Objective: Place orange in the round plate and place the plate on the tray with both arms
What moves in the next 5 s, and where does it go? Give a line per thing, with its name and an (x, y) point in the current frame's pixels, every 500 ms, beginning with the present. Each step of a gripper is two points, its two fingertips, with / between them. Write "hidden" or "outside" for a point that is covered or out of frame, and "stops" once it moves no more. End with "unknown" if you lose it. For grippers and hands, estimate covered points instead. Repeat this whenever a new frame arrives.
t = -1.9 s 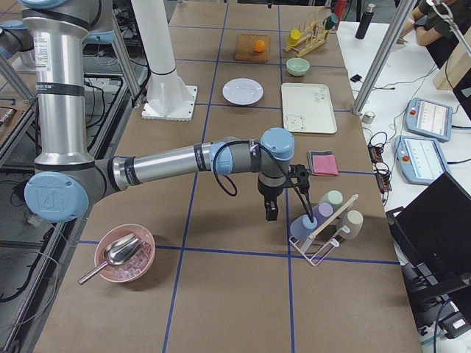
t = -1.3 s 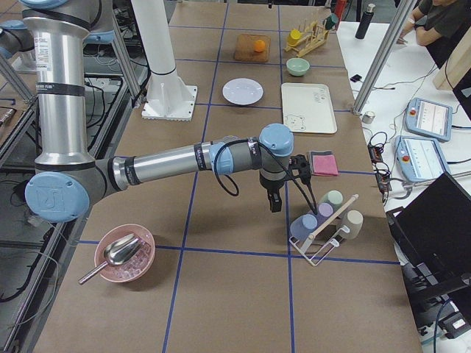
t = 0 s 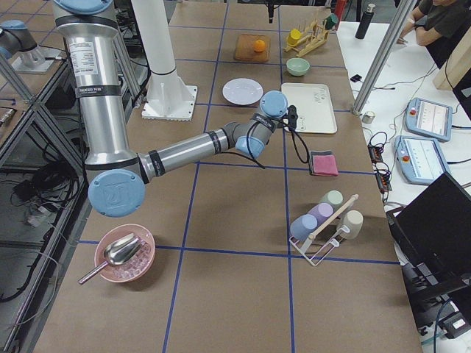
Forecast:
orange: (260, 46) (260, 46) (260, 46) (260, 46) (260, 46) (261, 46) (260, 51) (251, 64) (242, 76) (245, 83) (249, 91)
robot's left gripper: (270, 17)/(270, 23) (267, 21)/(268, 27) (261, 33)/(262, 40) (259, 38)/(260, 45) (258, 42)/(259, 49) (259, 45)/(260, 50) (262, 49)/(264, 55) (256, 63)/(258, 69) (242, 74)/(243, 81) (238, 77)/(239, 84) (238, 75)/(239, 82)
robot's right gripper: (262, 117)/(262, 138) (255, 97)/(252, 117) (250, 92)/(246, 112) (249, 92)/(245, 111) (248, 92)/(245, 111) (248, 92)/(244, 111) (243, 88)/(239, 106) (238, 84)/(235, 102) (239, 87)/(237, 104) (241, 89)/(240, 106) (242, 92)/(240, 108)

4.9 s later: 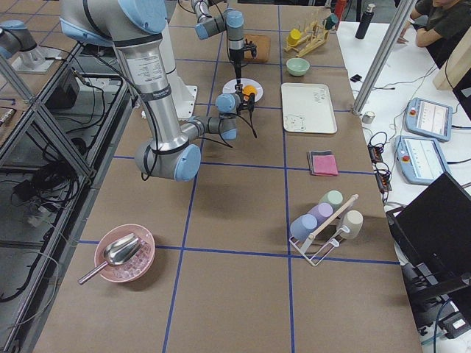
orange: (249, 91) (249, 91) (249, 91) (249, 87) (249, 83) (252, 79) (274, 74) (299, 90) (305, 99) stops
white round plate: (243, 91) (243, 91) (243, 91) (244, 88) (245, 85) (250, 81) (273, 76) (297, 91) (302, 100) (303, 104) (303, 105)
robot's left gripper: (238, 76)/(239, 83) (238, 73)/(239, 80) (239, 71)/(240, 79) (242, 68)/(242, 75) (244, 63)/(244, 70) (248, 54)/(248, 61) (259, 42)/(257, 49) (263, 36)/(261, 43) stops
robot's right gripper: (242, 91)/(240, 108) (241, 91)/(240, 107) (240, 90)/(239, 104) (240, 88)/(240, 96) (242, 87)/(242, 89) (245, 84)/(245, 84) (271, 83)/(271, 84) (286, 96)/(286, 96) (290, 102)/(290, 102) (289, 102)/(289, 103) (291, 101)/(288, 108)

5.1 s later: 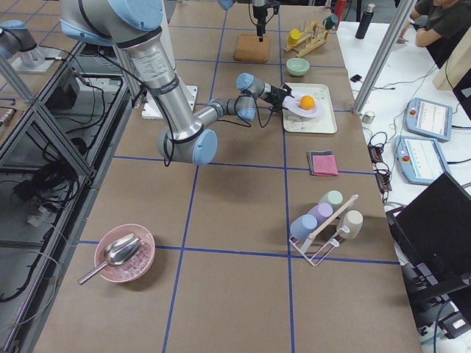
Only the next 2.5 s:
robot's left gripper: (263, 35)/(261, 42) (264, 33)/(262, 41) (267, 26)/(263, 33) (275, 8)/(269, 15) outside/(273, 3) outside/(270, 2)
robot's right gripper: (293, 98)/(287, 109) (290, 101)/(285, 116) (293, 115)/(295, 128) (302, 128)/(308, 143) (288, 164)/(295, 184) (266, 193)/(267, 217)

